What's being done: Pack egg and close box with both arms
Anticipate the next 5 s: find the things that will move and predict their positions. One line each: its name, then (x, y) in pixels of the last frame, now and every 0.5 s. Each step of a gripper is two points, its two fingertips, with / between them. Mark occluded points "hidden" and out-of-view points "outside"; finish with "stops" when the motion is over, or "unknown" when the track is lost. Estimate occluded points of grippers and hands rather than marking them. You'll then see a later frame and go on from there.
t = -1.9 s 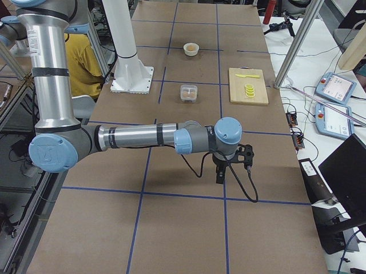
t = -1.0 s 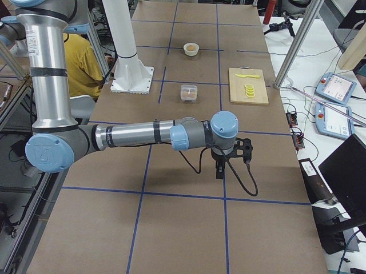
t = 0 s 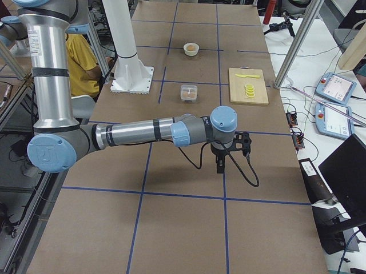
robot's left gripper: outside outside/(211, 4) (208, 17)/(205, 22) (197, 31)/(196, 37) (192, 36)/(192, 43) (191, 38)/(190, 45) (190, 40)/(189, 47) stops
robot's right gripper: (219, 151)/(220, 170) (216, 144)/(218, 162) (214, 139)/(217, 157) (213, 139)/(216, 157) (212, 140)/(214, 158) (212, 142)/(214, 159) stops

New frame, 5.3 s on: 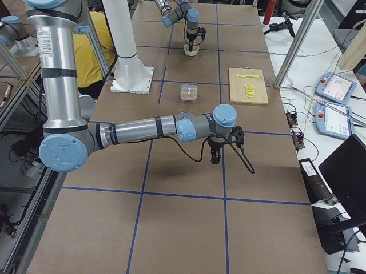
brown egg: (191, 49) (191, 47) (192, 51) (193, 58) (192, 66) (189, 78) (188, 83) (187, 85) (186, 88) stops
robot's left gripper: (191, 43)/(190, 49) (191, 44)/(190, 48) (191, 39)/(191, 44) (194, 46)/(193, 51) (192, 62)/(191, 65) (189, 75)/(188, 78) (189, 81)/(187, 84) (189, 83)/(187, 86) (188, 84)/(186, 87) (188, 81)/(185, 87) (193, 73)/(189, 79)

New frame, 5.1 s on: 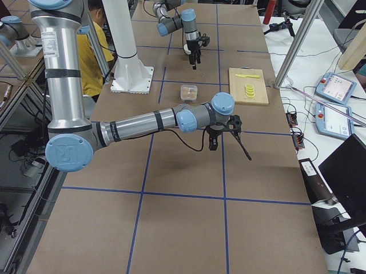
robot's left gripper: (196, 67)/(192, 73) (213, 38)/(208, 44) (223, 16)/(217, 23) (224, 11)/(218, 18) (224, 11)/(218, 17) (225, 4)/(218, 11) outside/(221, 0) outside outside outside outside
robot's right gripper: (211, 135)/(212, 151) (206, 119)/(206, 132) (198, 111)/(198, 111) (195, 94)/(195, 94) (196, 81)/(196, 81) (209, 96)/(209, 96) (225, 122)/(225, 131) (232, 147)/(236, 165) (231, 153)/(237, 170) (230, 151)/(236, 168) (230, 150)/(235, 168)

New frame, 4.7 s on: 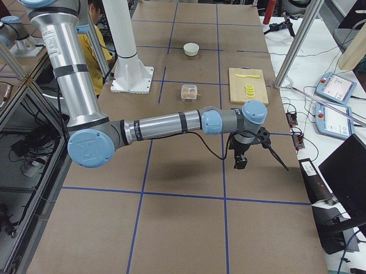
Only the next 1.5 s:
robot's right gripper: (231, 150)/(236, 167) (228, 153)/(233, 170) (226, 155)/(230, 173) (224, 159)/(228, 177)

